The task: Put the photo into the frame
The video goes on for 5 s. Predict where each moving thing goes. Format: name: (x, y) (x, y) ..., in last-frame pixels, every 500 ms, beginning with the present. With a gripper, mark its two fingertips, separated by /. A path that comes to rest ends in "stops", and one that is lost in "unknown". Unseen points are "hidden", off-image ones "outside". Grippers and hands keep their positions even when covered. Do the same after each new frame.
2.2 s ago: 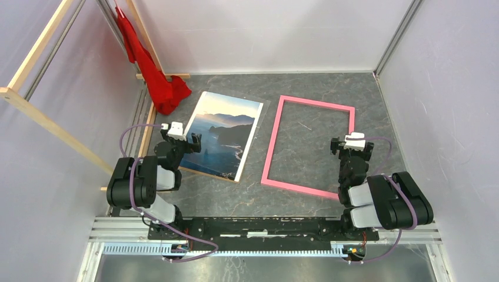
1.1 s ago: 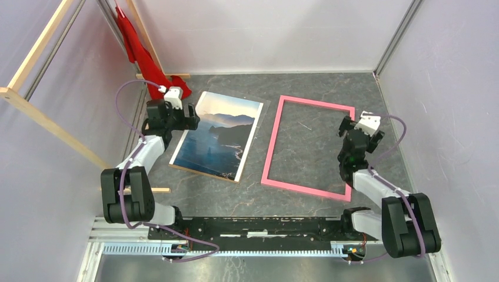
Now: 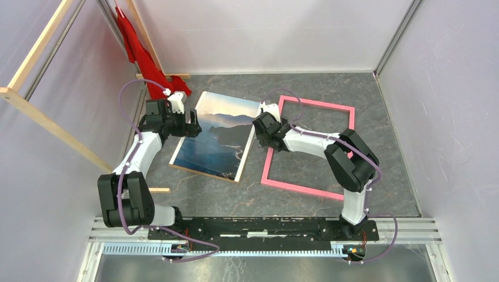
pink wooden picture frame: (311, 146) (307, 140) (304, 137) (281, 125) (262, 121) (257, 124) (265, 123) (276, 122) (289, 125) (302, 138) (309, 151)
robot's left gripper: (183, 127)/(201, 130) (185, 130)/(203, 133) (187, 136)/(205, 140) (185, 133)/(203, 139) (191, 132)/(208, 138) (214, 112)/(232, 120) (238, 88)/(257, 96) (247, 86)/(266, 95) (238, 107)/(256, 116) (231, 126)/(247, 137) (238, 131)/(252, 144)
robot's right gripper: (265, 139)/(283, 136) (268, 143)/(273, 142) (269, 138)/(271, 138) (248, 109)/(251, 110) (239, 107)/(241, 109) (251, 109)/(252, 111) (262, 102)/(266, 109) (269, 98)/(277, 102) (304, 98)/(309, 98) (333, 117)/(333, 117) (338, 134)/(338, 134)

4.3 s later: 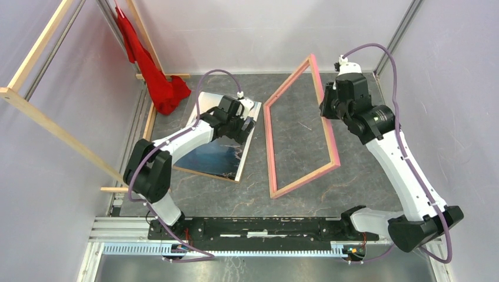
pink wooden picture frame: (298, 130) (309, 151) (309, 151) (310, 151) (311, 149) (313, 143) stops
robot's left gripper: (228, 126)/(245, 137) (238, 130)/(253, 143) (236, 121)/(252, 133) (193, 114)/(211, 123) (173, 123)/(191, 131) (163, 126)/(183, 133) (149, 124)/(169, 130) (152, 126)/(170, 131) (154, 126)/(173, 132) (154, 126)/(173, 131) (158, 125)/(177, 130)
robot's right gripper: (322, 106)/(327, 106) (341, 129)/(341, 129) (313, 145)/(324, 146) (267, 146)/(282, 143) (272, 147)/(277, 145) (266, 139)/(279, 137) (250, 131)/(265, 131) (243, 138)/(258, 138) (245, 130)/(258, 132) (239, 127)/(251, 129) (237, 127)/(247, 130)

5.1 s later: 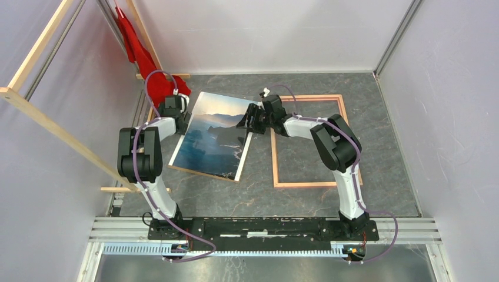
robot's right gripper: (238, 127)/(247, 130) (238, 126)/(245, 133) (236, 123)/(243, 129) (250, 121)/(261, 125) (250, 102)/(263, 105) (251, 96)/(265, 99) (250, 93)/(263, 97) (246, 93)/(257, 97) (243, 93)/(251, 98) (240, 94)/(246, 98) (240, 113)/(240, 113)

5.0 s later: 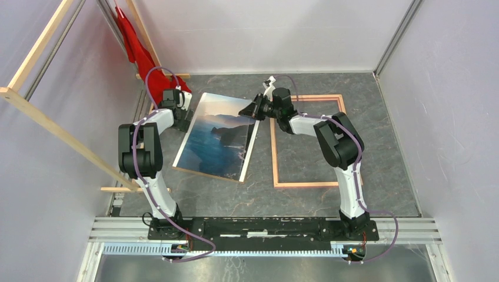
clear plastic sheet: (217, 133) (256, 141) (291, 149) (292, 131) (289, 133) (288, 133) (288, 133) (288, 133) (286, 127) (319, 116) (331, 112)
robot's left gripper: (167, 124)/(184, 129) (168, 119)/(187, 127) (210, 121)/(224, 135) (211, 124)/(224, 138) (211, 125)/(224, 140) (212, 122)/(225, 136) (221, 122)/(233, 137) (222, 122)/(234, 137) (222, 121)/(234, 137) (240, 114)/(254, 127) (262, 137)/(276, 149)
robot's right gripper: (240, 113)/(240, 113) (284, 98)/(284, 98) (323, 119)/(323, 119) (325, 100)/(327, 102) (321, 119)/(336, 129) (315, 140)/(330, 150) (303, 145)/(314, 154) (300, 147)/(305, 156) (300, 140)/(301, 141) (334, 121)/(334, 121) (347, 115)/(347, 115)

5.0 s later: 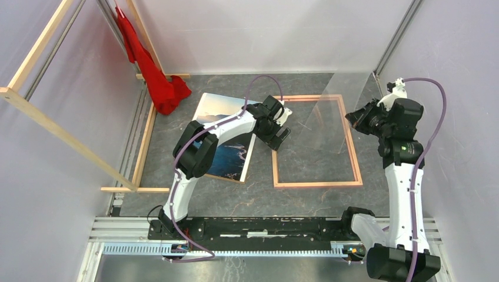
pink wooden picture frame: (313, 141) (305, 143) (295, 147) stops
clear plastic sheet: (331, 111) (329, 111) (324, 111) (299, 115) (289, 123) (289, 133) (290, 140) (292, 141) stops
robot's left gripper: (263, 137)/(277, 149) (260, 140)/(269, 148) (249, 142)/(257, 151) (240, 131)/(254, 143) (202, 121)/(219, 128) (200, 130)/(218, 138) (209, 133)/(226, 142) (226, 143)/(240, 154) (229, 145)/(243, 157) stops
robot's right gripper: (348, 115)/(348, 115) (344, 113)/(344, 113) (341, 113)/(341, 113) (332, 110)/(332, 110) (293, 121)/(293, 121) (307, 148)/(307, 148) (316, 158)/(316, 158) (320, 155)/(320, 155) stops

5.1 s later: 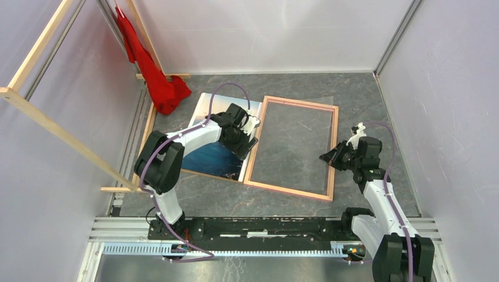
clear plastic sheet: (294, 143) (294, 144) (295, 145) (295, 146) (294, 144) (293, 141) (292, 137) stops
robot's left gripper: (232, 146)/(245, 158) (231, 146)/(245, 158) (231, 145)/(244, 158) (232, 143)/(245, 156) (233, 143)/(246, 156) (233, 143)/(246, 156) (234, 144)/(247, 157) (237, 147)/(245, 156) (239, 149)/(246, 156) stops
robot's right gripper: (320, 156)/(320, 156) (321, 158)/(321, 158) (321, 160)/(321, 160) (322, 161)/(322, 161) (322, 157)/(322, 157) (322, 152)/(322, 152) (320, 147)/(320, 147) (315, 144)/(315, 144) (313, 141)/(313, 141) stops

